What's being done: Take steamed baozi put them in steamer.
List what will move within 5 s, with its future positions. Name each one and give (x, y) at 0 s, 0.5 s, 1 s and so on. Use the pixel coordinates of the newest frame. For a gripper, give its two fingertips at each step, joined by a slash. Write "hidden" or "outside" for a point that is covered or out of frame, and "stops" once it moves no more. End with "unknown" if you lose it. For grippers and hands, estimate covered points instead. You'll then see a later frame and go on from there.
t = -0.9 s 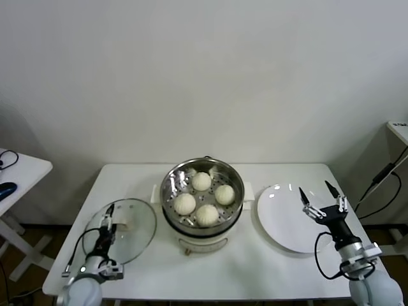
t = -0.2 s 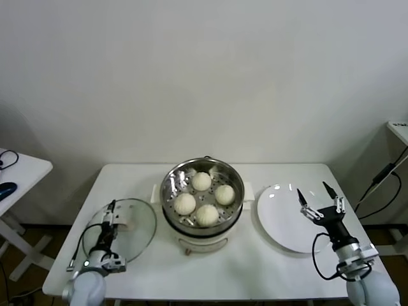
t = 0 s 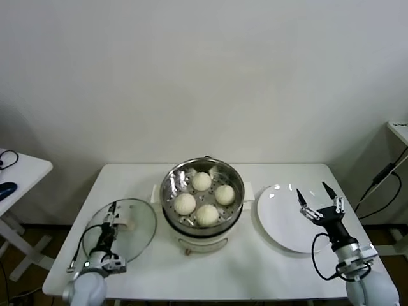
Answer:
glass lid with white handle: (120, 231) (117, 232) (110, 229) (98, 217) (102, 205) (132, 200) (168, 192) (193, 187) (200, 189) (202, 191) (202, 193)
robot's left gripper: (114, 201)/(118, 214) (116, 208)/(117, 212) (110, 207)/(110, 208) (90, 193)/(91, 194) (88, 176)/(89, 177) (121, 172)/(122, 174) (161, 165)/(162, 166) (188, 158)/(189, 159) (200, 161)/(200, 163) stops
robot's right gripper: (322, 183)/(295, 190) (322, 183)/(295, 190) (322, 182)/(296, 189) (320, 182)/(295, 190) (310, 186)/(287, 195) (306, 189)/(283, 197) (306, 194)/(284, 201) (307, 193)/(285, 200) stops

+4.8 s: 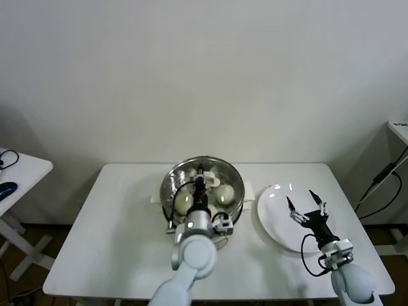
robot's left gripper: (201, 163)/(201, 165) (200, 164)/(200, 166) (201, 164)/(201, 166) (202, 165)/(202, 167) (202, 165)/(202, 167) (202, 158)/(203, 171) (198, 156)/(201, 175) (195, 160)/(199, 179) (187, 164)/(193, 185) (154, 162)/(171, 180) (111, 179)/(141, 187)

